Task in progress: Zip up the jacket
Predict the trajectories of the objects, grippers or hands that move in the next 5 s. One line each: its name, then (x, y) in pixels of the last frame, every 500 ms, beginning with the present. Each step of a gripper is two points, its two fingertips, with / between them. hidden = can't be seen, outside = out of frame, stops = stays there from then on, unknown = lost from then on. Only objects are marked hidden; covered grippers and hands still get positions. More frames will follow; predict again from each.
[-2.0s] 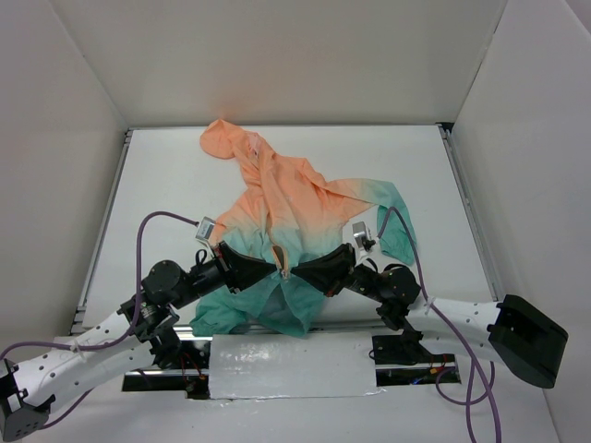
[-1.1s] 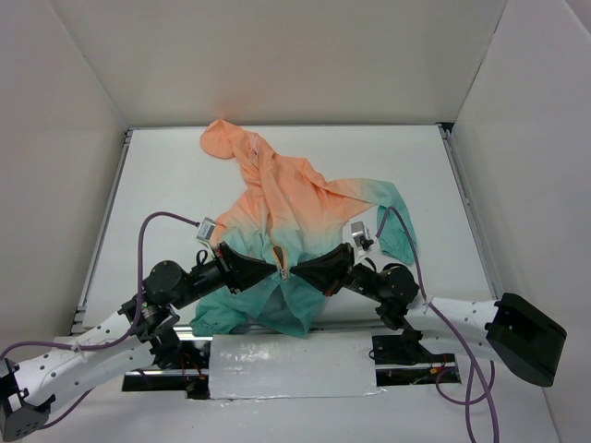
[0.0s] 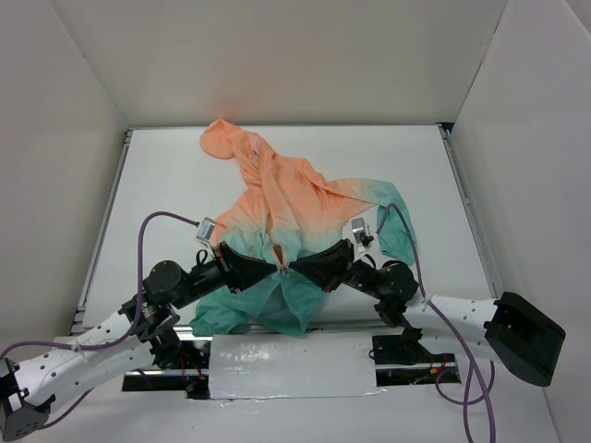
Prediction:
robot's left gripper: (275, 265)/(275, 265) (275, 265)/(275, 265) (275, 265)/(275, 265) (281, 270)/(281, 271) (279, 286)/(280, 286) (275, 300)/(276, 301) (276, 303)/(277, 304) (273, 310)/(274, 310) (270, 316)/(271, 316) stops
robot's right gripper: (290, 261)/(290, 261) (288, 261)/(288, 261) (290, 258)/(290, 258) (292, 258)/(292, 258) (287, 271)/(287, 271) (290, 292)/(290, 292) (290, 295)/(290, 295) (288, 299)/(290, 298) (279, 309)/(283, 307) (276, 330)/(279, 325) (272, 334)/(281, 326)

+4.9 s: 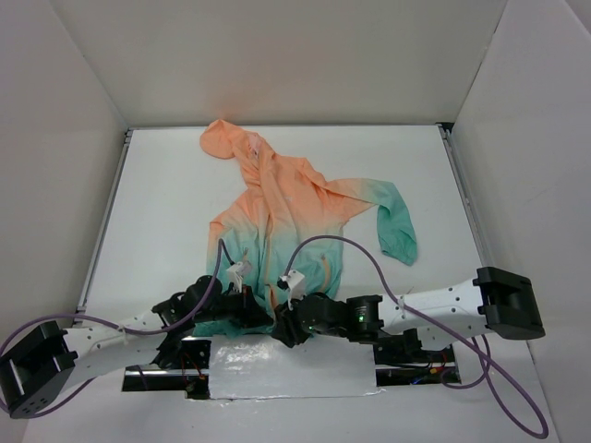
robot's right gripper: (272, 334)/(280, 325) (276, 337)/(287, 332) (275, 331)/(284, 330) (277, 331)/(283, 332) (282, 327)/(288, 329) (279, 325)/(284, 326) stops

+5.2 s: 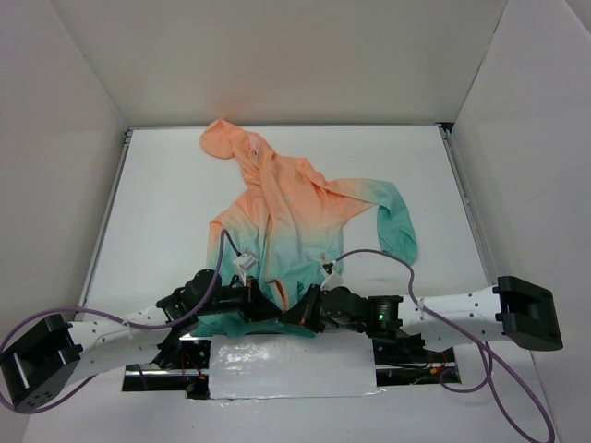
orange and teal jacket: (288, 234) (288, 234) (288, 234) (288, 234) (288, 234) (288, 233) (289, 231) (297, 224) (304, 219) (304, 224) (304, 226)
robot's left gripper: (282, 311)/(282, 312) (284, 311)/(284, 311) (285, 308)/(286, 308) (284, 310)/(284, 311) (286, 313)/(286, 314) (286, 319)/(286, 320) (278, 316)/(278, 316) (271, 313)/(271, 313) (268, 303)/(269, 303) (254, 296)/(278, 297) (221, 243)/(252, 235)
robot's right gripper: (280, 318)/(280, 318) (284, 318)/(284, 318) (286, 310)/(286, 310) (285, 311)/(285, 311) (283, 291)/(283, 291) (280, 253)/(280, 253) (277, 151)/(277, 151) (321, 83)/(321, 83) (328, 74)/(328, 74) (348, 53)/(341, 81) (373, 87)/(392, 102)

